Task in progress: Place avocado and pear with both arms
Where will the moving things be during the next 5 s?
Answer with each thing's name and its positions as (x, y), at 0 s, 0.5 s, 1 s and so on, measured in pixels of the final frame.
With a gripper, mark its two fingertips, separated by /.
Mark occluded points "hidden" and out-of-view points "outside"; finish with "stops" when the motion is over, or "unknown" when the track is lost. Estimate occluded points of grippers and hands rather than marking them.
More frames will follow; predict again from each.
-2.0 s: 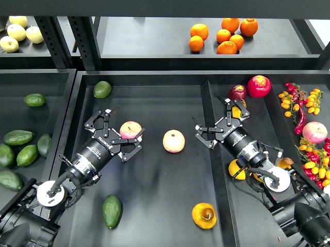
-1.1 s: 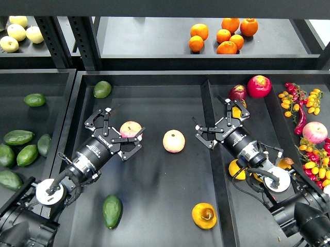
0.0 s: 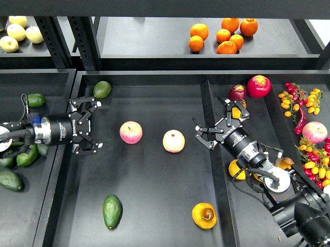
dark green avocado: (112, 211) (112, 211) (112, 211) (112, 211) (112, 211) (112, 211) (112, 211) (111, 211) (109, 209) (108, 194) (87, 170)
left gripper: (108, 107)/(109, 142) (112, 155)/(97, 183) (111, 183)/(88, 204) (112, 191)/(87, 208) (116, 197)/(92, 214) (120, 202)/(95, 219) (123, 207)/(98, 222) (122, 210)/(98, 223) (118, 207)/(101, 214) (117, 193)/(100, 200) (96, 166)/(80, 177)
right gripper: (192, 118)/(217, 96) (192, 120)/(217, 98) (192, 120)/(217, 98) (193, 120)/(217, 99) (193, 120)/(217, 99) (193, 121)/(217, 99) (193, 121)/(217, 99) (193, 122)/(217, 100) (193, 122)/(217, 100) (193, 124)/(217, 102) (193, 125)/(217, 103)

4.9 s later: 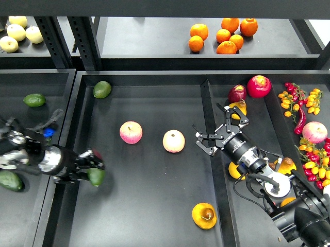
dark green avocado: (96, 170) (48, 166) (31, 168) (16, 174) (2, 177) hidden hidden (0, 193) (0, 200) stops
left gripper: (104, 167)/(88, 178) (57, 162)/(40, 174) (40, 163)/(23, 176) (24, 168)/(8, 181) (9, 171)/(0, 182) outside outside outside outside outside outside

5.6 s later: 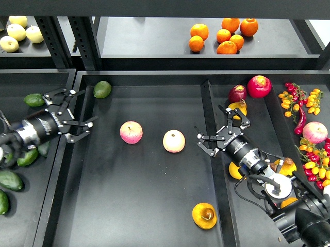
yellow pear: (204, 216) (204, 216) (204, 216) (204, 216) (204, 216) (204, 216) (204, 216) (204, 216) (203, 215) (201, 214) (203, 199)
left gripper: (85, 91)/(97, 117) (113, 86)/(133, 109) (120, 91)/(141, 112) (122, 97)/(142, 119) (122, 99)/(143, 121) (123, 98)/(144, 121) (123, 100)/(145, 123) (123, 101)/(145, 123) (124, 102)/(146, 125) (125, 105)/(147, 128) (126, 107)/(147, 130)
right gripper: (194, 126)/(218, 105) (194, 124)/(219, 103) (192, 124)/(215, 101) (190, 128)/(203, 101) (215, 139)/(223, 155) (222, 162)/(233, 192) (211, 186)/(225, 214) (203, 198)/(219, 226) (198, 202)/(212, 226) (196, 207)/(204, 223) (200, 195)/(205, 208)

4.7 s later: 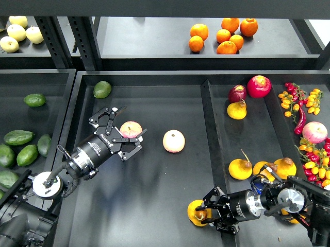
yellow pear: (200, 213) (207, 187) (225, 171) (249, 184) (260, 201) (257, 204) (254, 203) stops
right gripper: (195, 209)/(201, 222) (205, 183)/(209, 196) (224, 167)/(227, 180) (247, 179)/(250, 193) (257, 195)/(260, 209) (254, 196)/(257, 212) (253, 180)/(259, 200) (239, 149)/(253, 116) (221, 123)/(238, 94) (206, 121)/(226, 95) (185, 118)/(209, 95)

